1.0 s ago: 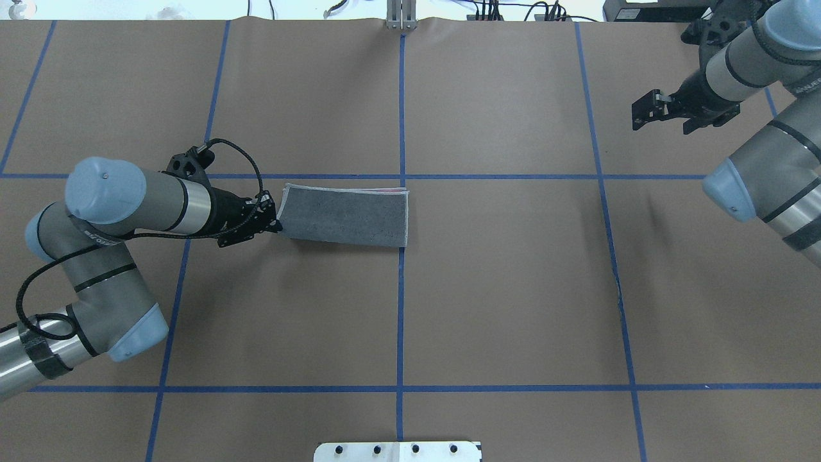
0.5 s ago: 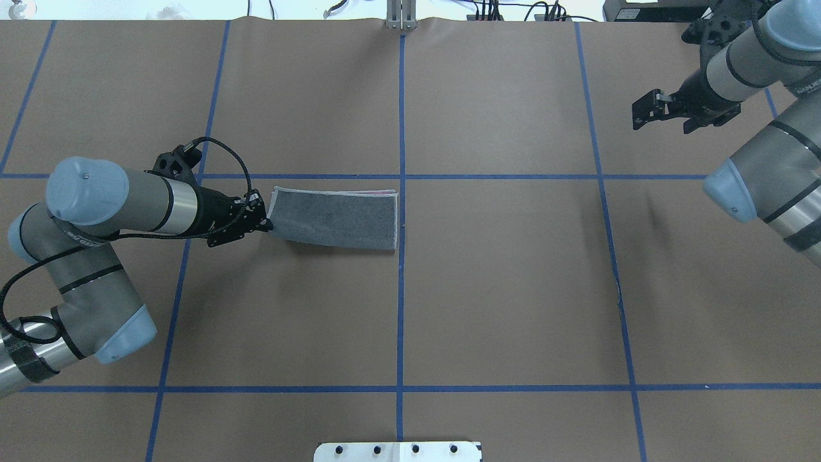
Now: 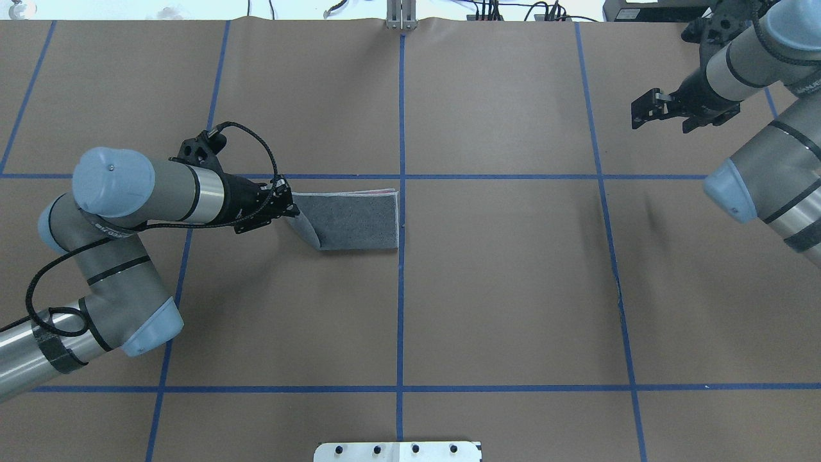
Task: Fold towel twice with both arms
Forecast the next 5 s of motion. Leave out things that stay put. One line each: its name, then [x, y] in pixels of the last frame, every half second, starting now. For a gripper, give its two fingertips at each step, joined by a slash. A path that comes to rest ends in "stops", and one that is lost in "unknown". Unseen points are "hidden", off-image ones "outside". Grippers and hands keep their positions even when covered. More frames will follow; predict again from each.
grey towel with pink underside: [344, 219] [356, 219] [369, 223] [377, 222] stops
robot's left gripper: [296, 212]/[296, 212] [321, 203]/[321, 203] [353, 219]/[354, 219] [374, 218]/[374, 218] [390, 208]/[390, 207] [399, 207]/[400, 207] [407, 206]/[408, 205] [412, 204]/[413, 204] [417, 204]/[421, 201] [412, 209]/[444, 186] [368, 197]/[410, 176]

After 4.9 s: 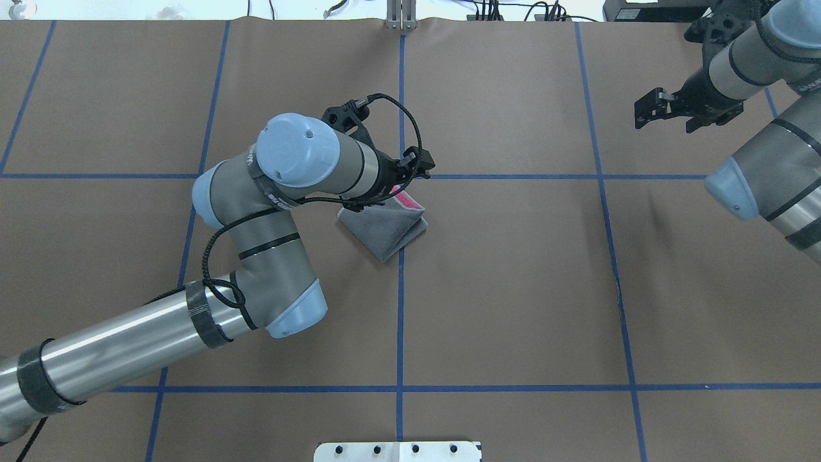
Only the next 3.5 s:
robot's left gripper: [381, 199]/[423, 175] [249, 184]/[296, 180] [85, 151]/[131, 164] outside outside outside outside outside
robot's right gripper: [639, 125]/[686, 128] [703, 124]/[750, 122] outside outside outside outside stops

